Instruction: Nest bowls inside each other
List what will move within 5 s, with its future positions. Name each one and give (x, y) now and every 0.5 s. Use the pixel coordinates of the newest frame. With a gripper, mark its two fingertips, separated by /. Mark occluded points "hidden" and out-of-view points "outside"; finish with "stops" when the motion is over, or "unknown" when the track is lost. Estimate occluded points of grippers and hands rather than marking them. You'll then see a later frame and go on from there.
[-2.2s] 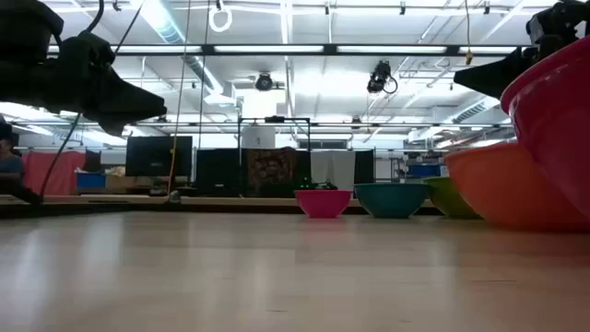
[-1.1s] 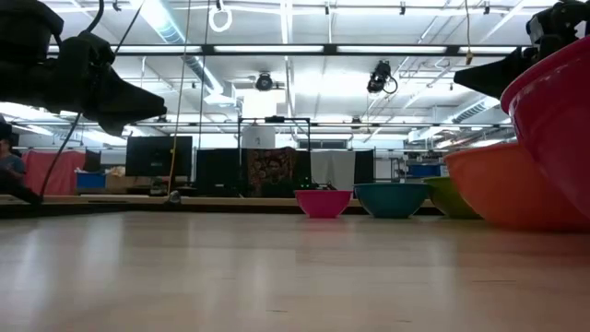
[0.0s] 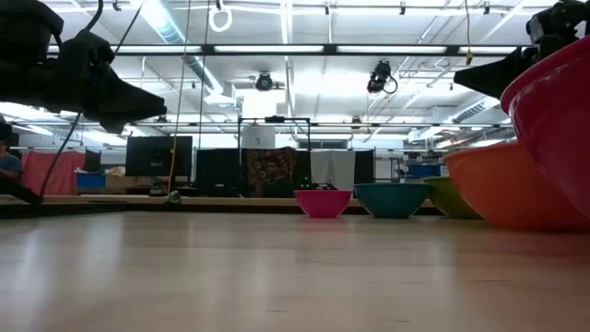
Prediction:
orange bowl: (535, 185) (535, 185) (535, 185) (535, 185) (535, 185) (535, 185) (535, 185) (535, 185) (528, 185) (513, 184) (427, 179)
robot's left gripper: (165, 110)/(162, 103) (166, 64)/(161, 46) (150, 30)/(144, 11) (157, 40)/(151, 22) (161, 29)/(154, 10) (192, 65)/(194, 48) (226, 79)/(236, 53) (233, 77)/(241, 52) stops
robot's right gripper: (455, 77)/(453, 80) (454, 79)/(453, 81) (461, 68)/(462, 80) (462, 70)/(464, 82) (462, 53)/(461, 67) (445, 81)/(452, 88) (460, 122)/(463, 128) (507, 149)/(519, 148) (518, 176)/(526, 172) (519, 183)/(521, 182) (445, 169)/(447, 169)

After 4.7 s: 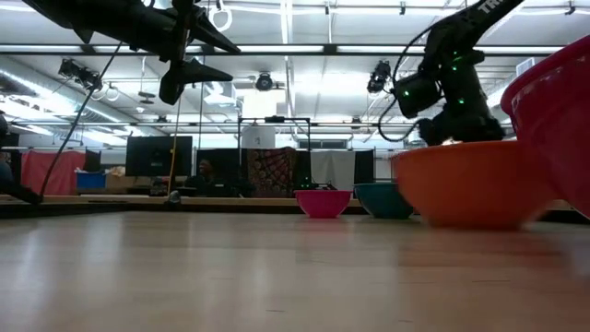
orange bowl: (479, 184) (393, 176) (405, 74) (500, 68) (557, 65) hidden hidden hidden hidden hidden hidden
robot's left gripper: (233, 77)/(240, 52) (234, 75)/(241, 50) (235, 67)/(243, 44) (238, 54)/(244, 31) (239, 51)/(244, 28) (239, 51)/(245, 24) (241, 41)/(246, 7) (242, 33)/outside (242, 41)/(246, 5) stops
robot's right gripper: (488, 180)/(490, 179) (421, 160)/(423, 161) (421, 115)/(422, 118) (540, 69)/(535, 74) outside outside (518, 68)/(503, 85) (463, 119)/(484, 122) (474, 161)/(493, 158) (455, 158)/(476, 159) (455, 161)/(466, 158)

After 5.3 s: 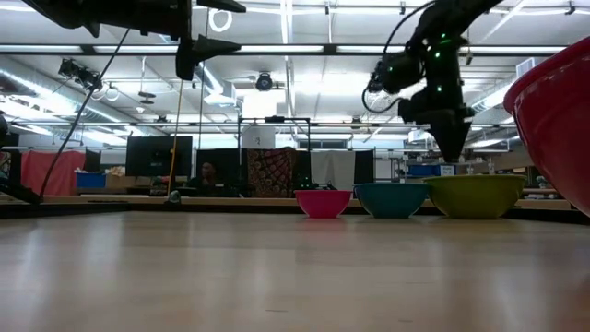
lime green bowl: (475, 196) (477, 196) (477, 196) (487, 191) (454, 137) (470, 99) (501, 36) (534, 24) (554, 28) (573, 32) hidden
robot's left gripper: (242, 45)/(246, 10) (242, 46)/(246, 10) (242, 46)/(246, 11) (241, 47)/(246, 11) (256, 60)/(268, 25) (292, 71)/(310, 40) (298, 63)/(317, 31) (313, 25)/outside outside stops
robot's right gripper: (450, 163)/(457, 159) (467, 181)/(471, 177) (467, 185)/(470, 183) (481, 177)/(481, 176) (470, 116)/(469, 117) (548, 73)/(541, 76) outside outside outside outside outside

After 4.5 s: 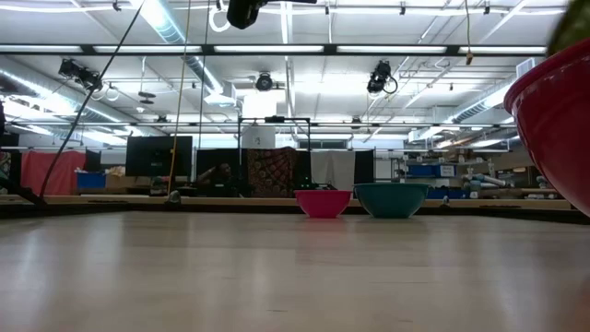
robot's left gripper: outside outside outside (311, 1)/outside outside (294, 5)/outside (273, 47)/(293, 21) (270, 82)/(285, 68) (269, 97)/(282, 84) stops
robot's right gripper: outside outside outside outside outside (444, 9)/(445, 29) (370, 92)/(380, 104) (354, 129)/(368, 140) (372, 162)/(388, 170) (391, 181)/(395, 179) (408, 165)/(408, 175)

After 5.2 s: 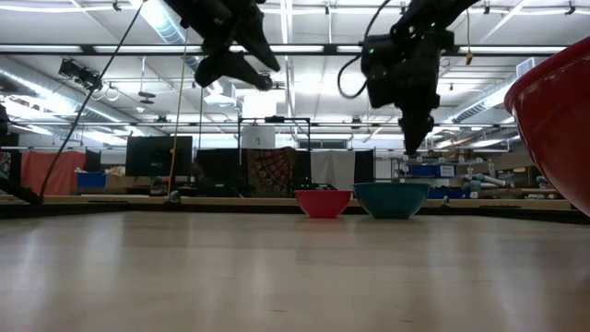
teal bowl: (392, 200) (392, 200) (392, 200) (400, 200) (406, 200) (414, 199) (417, 200) (420, 200) stops
robot's left gripper: (266, 86)/(278, 70) (267, 82)/(279, 66) (271, 78)/(282, 61) (271, 78)/(282, 61) (271, 78)/(282, 61) (273, 76)/(284, 58) (273, 75)/(284, 58) (273, 76)/(284, 59) (272, 71)/(282, 54) stops
robot's right gripper: (408, 143)/(410, 153) (408, 162)/(422, 166) (422, 187)/(438, 188) (434, 186)/(445, 186) (441, 185)/(449, 183) (407, 157)/(413, 156) (427, 180)/(427, 179) (422, 162)/(420, 171) (408, 148)/(415, 151) (447, 168)/(466, 171) (445, 180)/(470, 186)

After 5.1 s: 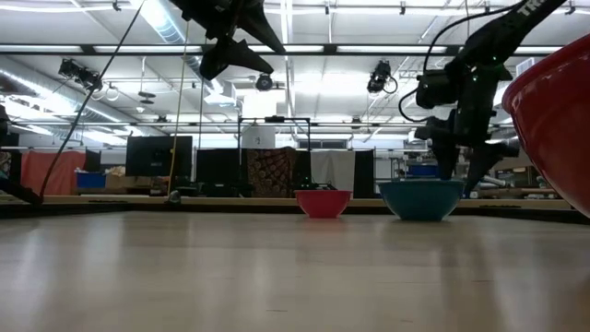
teal bowl: (421, 199) (421, 191) (419, 172) (426, 89) (539, 18) hidden hidden hidden hidden hidden hidden
robot's left gripper: (272, 71)/(283, 53) (276, 67)/(287, 48) (270, 74)/(286, 53) (279, 76)/(296, 54) (291, 53)/(303, 21) (291, 51)/(302, 19) (283, 71)/(297, 43) (282, 74)/(296, 48) (284, 71)/(298, 45) (269, 85)/(285, 65) (299, 126)/(306, 124)
robot's right gripper: (443, 185)/(467, 190) (453, 197)/(459, 198) (437, 163)/(439, 164) (433, 101)/(434, 103) (539, 31)/(535, 37) outside outside outside (437, 80)/(433, 92) (341, 102)/(351, 116) (372, 88)/(382, 103)

